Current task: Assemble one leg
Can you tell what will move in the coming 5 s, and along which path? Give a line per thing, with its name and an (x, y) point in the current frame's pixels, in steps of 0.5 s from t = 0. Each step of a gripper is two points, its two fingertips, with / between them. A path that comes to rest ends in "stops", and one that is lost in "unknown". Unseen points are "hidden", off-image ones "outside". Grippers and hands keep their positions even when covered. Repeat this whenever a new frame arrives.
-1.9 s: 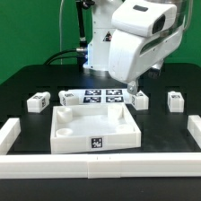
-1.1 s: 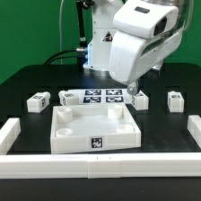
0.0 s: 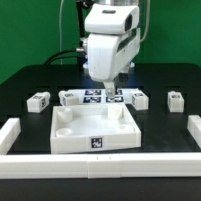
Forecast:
white square tabletop: (94, 128) (94, 128) (94, 128) (94, 128) (92, 128) (90, 128) (102, 127) (123, 129) (137, 131) (148, 135) (153, 138)
gripper: (112, 94)/(122, 83) (97, 100)/(97, 90) (93, 114)/(90, 103) (96, 119)/(95, 108) (95, 115)/(95, 112) (95, 114)/(95, 113) (106, 114)/(106, 113) (133, 115)/(133, 114) (143, 118)/(142, 117) (149, 121)/(148, 120) (152, 123)/(152, 121)

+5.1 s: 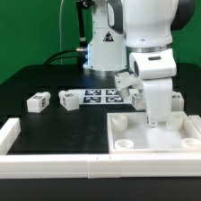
gripper: (152, 123)/(151, 121) (154, 129)/(149, 116) (154, 129)/(148, 116) (158, 106)/(155, 96) (155, 105)/(158, 95) (145, 104)/(167, 97) (156, 99)/(185, 96) (158, 99)/(187, 96) (160, 95)/(188, 94) (163, 95)/(190, 94) (163, 99)/(190, 99)

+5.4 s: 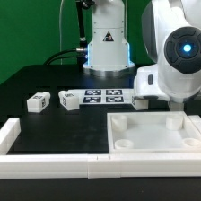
white table leg with tags: (176, 101) (175, 88) (176, 74) (178, 73) (178, 69) (185, 72) (187, 84) (186, 89) (193, 108) (194, 112) (197, 114)
gripper: (170, 99)/(183, 99) (171, 99)/(183, 99) (170, 69)/(183, 68) (172, 74)/(185, 73) (171, 70)/(185, 68) (178, 71)/(193, 68) (178, 87)/(194, 84) (177, 91)/(193, 89) (184, 109)/(199, 107) (181, 116)/(197, 114) (189, 116)/outside

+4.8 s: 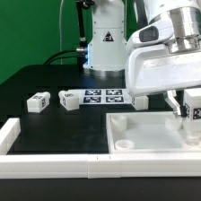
white table leg with tags: (194, 114) (196, 115) (194, 116) (192, 117) (191, 118) (191, 119) (191, 119) (192, 119) (192, 119) (191, 119) (190, 119)
gripper: (186, 116)/outside (189, 117)/outside (184, 118)/(199, 115) (184, 123)/(199, 120) (178, 124)/outside (174, 125)/outside (175, 112)/outside (183, 109)/outside (175, 112)/outside (180, 114)/outside (181, 114)/(199, 111)

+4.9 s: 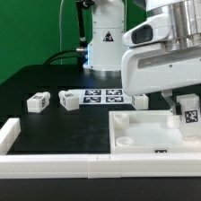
white table leg with tags: (190, 118) (190, 119) (193, 121) (193, 122) (193, 122) (193, 122) (195, 122) (195, 122) (193, 122) (193, 123) (194, 124)
gripper: (182, 114)/(199, 110) (179, 114)/(196, 113) (184, 113)/(195, 115) (183, 112)/outside (173, 116)/outside (181, 118)/outside (186, 118)/outside (187, 117)/outside (188, 118)/outside (196, 117)/outside (194, 116)/outside

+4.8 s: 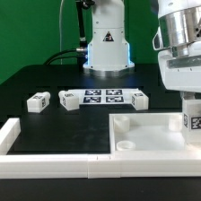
gripper: (197, 116)/outside (185, 118)/outside (183, 125)/outside (188, 125)/outside (191, 124)/outside (186, 123)/outside (188, 123)/outside (185, 123)/outside (180, 124)/outside (187, 124)/outside (194, 123)/outside

